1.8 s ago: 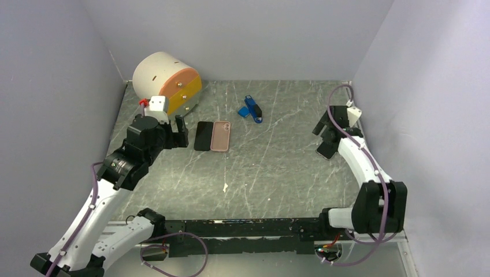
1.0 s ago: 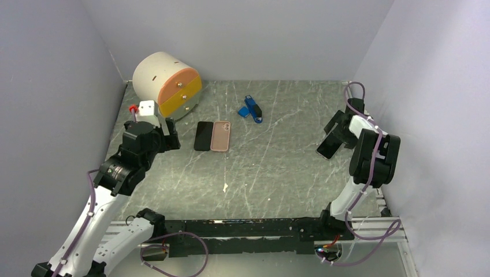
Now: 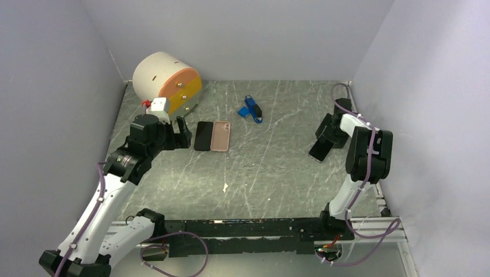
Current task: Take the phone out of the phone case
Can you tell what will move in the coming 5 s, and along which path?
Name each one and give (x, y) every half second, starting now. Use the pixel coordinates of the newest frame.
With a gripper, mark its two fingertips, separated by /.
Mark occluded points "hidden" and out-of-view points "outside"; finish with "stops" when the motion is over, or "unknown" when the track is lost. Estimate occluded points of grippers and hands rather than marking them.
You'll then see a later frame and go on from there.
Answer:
black phone in a case: (322, 149) (288, 151) (279, 151) (269, 151) (260, 149) (252, 145) (250, 142) (251, 139) (252, 137) stops
robot's left gripper: (168, 134)/(190, 134) (191, 137)/(210, 135) (220, 142)/(237, 143) (242, 144)/(257, 147) (256, 148)/(261, 149) (253, 148)/(254, 148) (244, 140)/(245, 140) (248, 140)/(248, 140) (245, 144)/(249, 146) (246, 148)/(248, 151) (251, 149)/(251, 149)
robot's right gripper: (319, 139)/(333, 147) (285, 139)/(300, 145) (268, 139)/(282, 144) (262, 139)/(275, 143) (261, 140)/(273, 143) (261, 138)/(271, 141) (256, 135)/(265, 136) (255, 133)/(255, 133) (254, 133)/(254, 133) (253, 129)/(253, 128) (253, 129)/(253, 128)

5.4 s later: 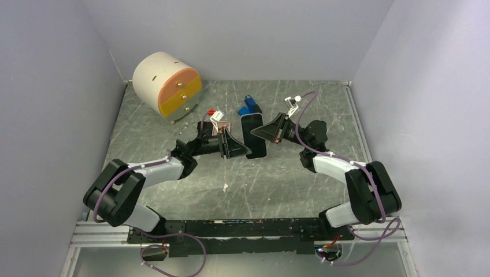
black phone in a case: (253, 136) (253, 133) (253, 132) (254, 131) (253, 131) (250, 131) (250, 131) (253, 126) (254, 123) stops
robot's left gripper: (251, 150)/(251, 151) (250, 154)/(252, 157) (251, 157)/(252, 159) (252, 155)/(253, 156) (250, 152)/(252, 154) (243, 143)/(243, 143) (232, 148)/(244, 157) (241, 143)/(251, 149) (245, 140)/(254, 146) (249, 137)/(256, 145) (253, 137)/(258, 144)
robot's right gripper: (251, 131)/(251, 131) (250, 127)/(250, 127) (250, 127)/(250, 127) (251, 125)/(250, 125) (250, 124)/(250, 125) (244, 129)/(244, 130) (248, 119)/(248, 119) (257, 119)/(258, 120) (256, 115)/(257, 115) (254, 114)/(254, 114) (252, 116)/(252, 116)

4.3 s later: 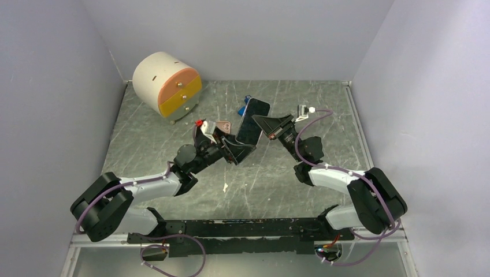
robot's left gripper: (248, 138)/(255, 146) (251, 137)/(257, 145) (257, 139)/(259, 143) (258, 139)/(262, 143) (253, 134)/(260, 141) (248, 129)/(259, 139) (237, 128)/(254, 138) (214, 133)/(233, 141) (225, 130)/(238, 143) (243, 138)/(249, 153) (250, 142)/(253, 153)

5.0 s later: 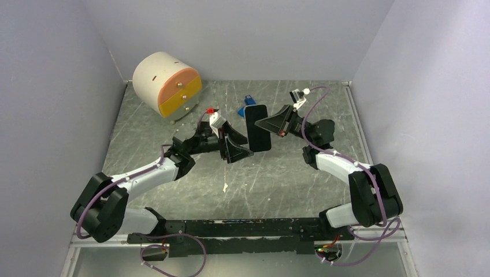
black phone in a case: (258, 129) (258, 129) (257, 129) (256, 131) (255, 133) (255, 132) (255, 131) (255, 128) (256, 126) (255, 123) (253, 120)
robot's left gripper: (251, 141)/(253, 153) (254, 150)/(254, 150) (253, 149)/(254, 150) (254, 151)/(255, 155) (255, 150)/(256, 155) (250, 144)/(255, 162) (254, 144)/(258, 159) (254, 141)/(259, 158) (253, 139)/(258, 153) (249, 134)/(255, 146) (245, 137)/(250, 143)
robot's right gripper: (255, 122)/(255, 122) (255, 122)/(254, 122) (254, 124)/(254, 123) (254, 126)/(253, 125) (251, 125)/(250, 126) (250, 124)/(250, 124) (251, 123)/(251, 123) (251, 122)/(251, 123) (251, 121)/(251, 121) (253, 115)/(252, 115) (250, 113)/(250, 113)

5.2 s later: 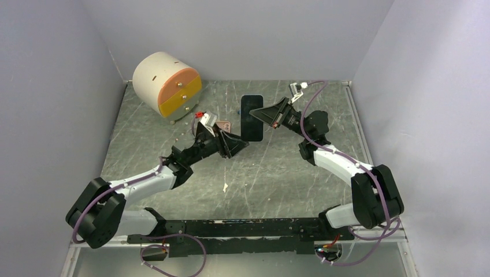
black phone in a case: (252, 119) (251, 125) (250, 132) (252, 130) (253, 129) (253, 128) (253, 127) (253, 125) (252, 124) (250, 127) (248, 128)
robot's left gripper: (242, 137)/(247, 141) (229, 122)/(233, 123) (227, 125)/(233, 129) (234, 139)/(240, 139) (244, 147)/(248, 144) (246, 146)/(248, 144) (247, 145)/(249, 141) (246, 142)/(248, 138) (248, 141)/(249, 136) (243, 141)/(244, 136) (242, 141)/(243, 136)
robot's right gripper: (249, 112)/(250, 112) (244, 126)/(244, 126) (247, 126)/(247, 126) (250, 124)/(250, 124) (251, 123)/(251, 123) (251, 122)/(252, 122) (250, 121)/(251, 121) (250, 119)/(251, 119) (248, 117)/(249, 117) (245, 122)/(246, 121) (244, 122)/(245, 122)

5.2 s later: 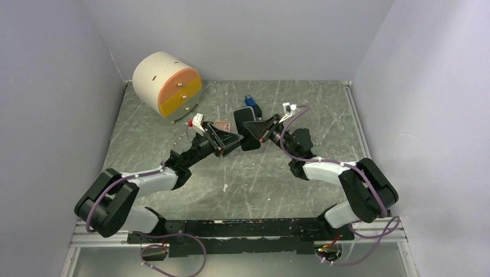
black phone in a case: (247, 129) (248, 129) (251, 126) (254, 127) (258, 133) stops
robot's left gripper: (241, 142)/(243, 136) (242, 143)/(244, 136) (245, 140)/(246, 134) (242, 135)/(245, 131) (231, 132)/(243, 138) (232, 138)/(248, 154) (239, 136)/(253, 154) (242, 142)/(253, 161) (244, 140)/(255, 157) (249, 142)/(257, 154) (249, 142)/(256, 154)
robot's right gripper: (244, 123)/(245, 123) (245, 123)/(246, 123) (248, 120)/(249, 120) (249, 121)/(249, 121) (255, 125)/(256, 125) stops

